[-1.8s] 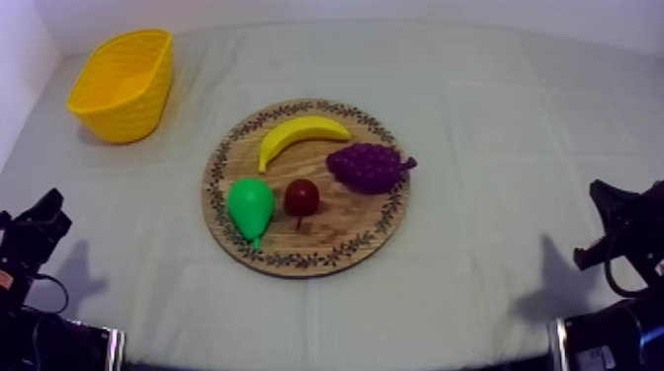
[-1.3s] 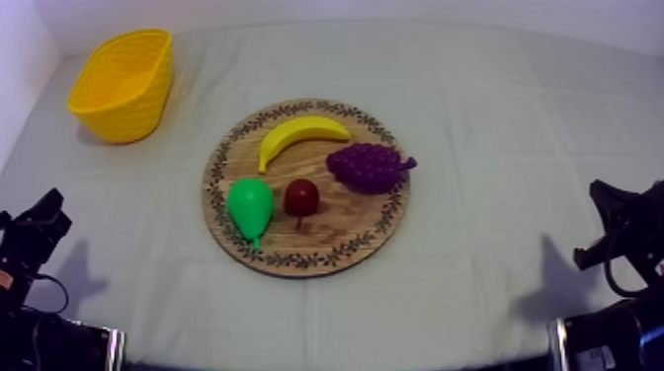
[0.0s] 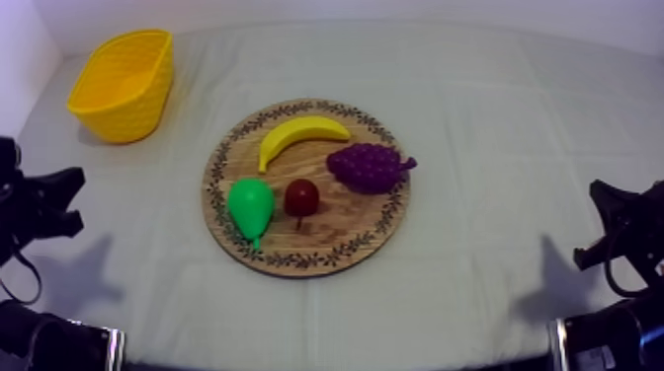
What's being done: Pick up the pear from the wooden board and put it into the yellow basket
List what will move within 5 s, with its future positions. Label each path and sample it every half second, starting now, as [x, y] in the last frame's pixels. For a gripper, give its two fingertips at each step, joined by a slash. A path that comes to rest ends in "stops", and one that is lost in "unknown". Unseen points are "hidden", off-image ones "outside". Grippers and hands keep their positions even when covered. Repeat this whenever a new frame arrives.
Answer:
dark red toy cherry: [301, 198] [301, 198] [301, 198] [301, 198] [301, 198] [301, 198] [301, 198] [301, 198] [301, 198] [313, 197] [334, 196]
robot's left gripper: [83, 181]/[83, 182] [86, 137]/[86, 137] [130, 107]/[130, 107] [205, 98]/[206, 98] [219, 100]/[223, 100] [211, 108]/[256, 111] [199, 116]/[267, 119] [196, 132]/[267, 138] [206, 174]/[273, 186] [215, 190]/[279, 203] [225, 200]/[271, 210]

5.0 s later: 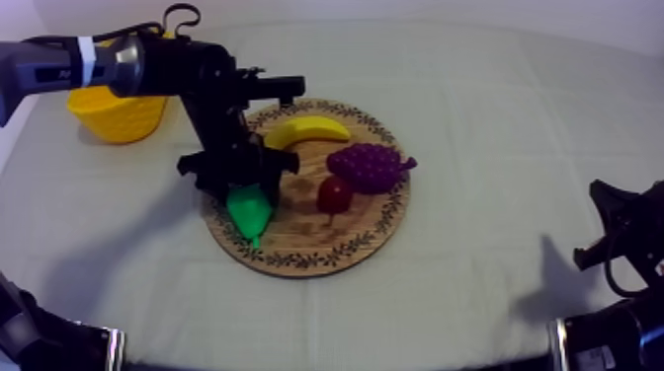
green toy pear: [250, 208] [249, 205] [241, 149] [230, 111] [205, 80] [150, 55] [101, 38] [98, 46] [106, 62] [124, 86] [127, 100]
dark red toy cherry: [334, 196] [323, 195] [288, 193] [299, 191] [321, 186] [307, 189] [292, 193] [311, 187] [311, 186] [296, 191] [306, 188]
robot's left gripper: [225, 200]/[271, 210] [227, 197]/[269, 206] [223, 144]/[266, 152] [204, 105]/[250, 111] [186, 84]/[231, 87] [136, 52]/[176, 48] [78, 41]/[113, 31] [73, 48]/[107, 38] [93, 69]/[125, 60] [111, 89]/[142, 81] [105, 95]/[151, 81]

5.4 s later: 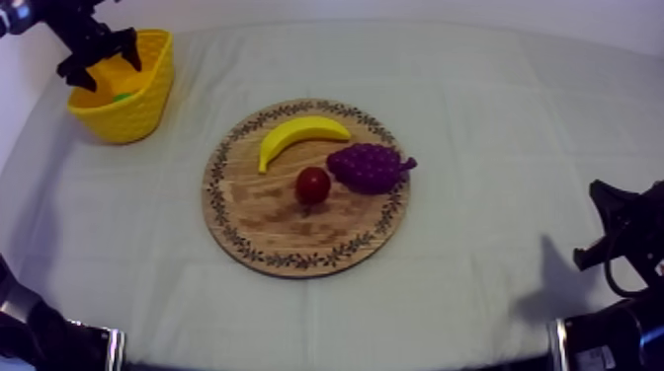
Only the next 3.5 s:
dark red toy cherry: [312, 187] [294, 192] [303, 189] [309, 187] [303, 186] stops
robot's left gripper: [95, 93]/[143, 79] [67, 82]/[113, 66] [39, 83]/[80, 67] [24, 97]/[58, 84] [33, 128]/[59, 122] [54, 177]/[68, 175] [68, 200]/[69, 200] [66, 196]/[66, 196]

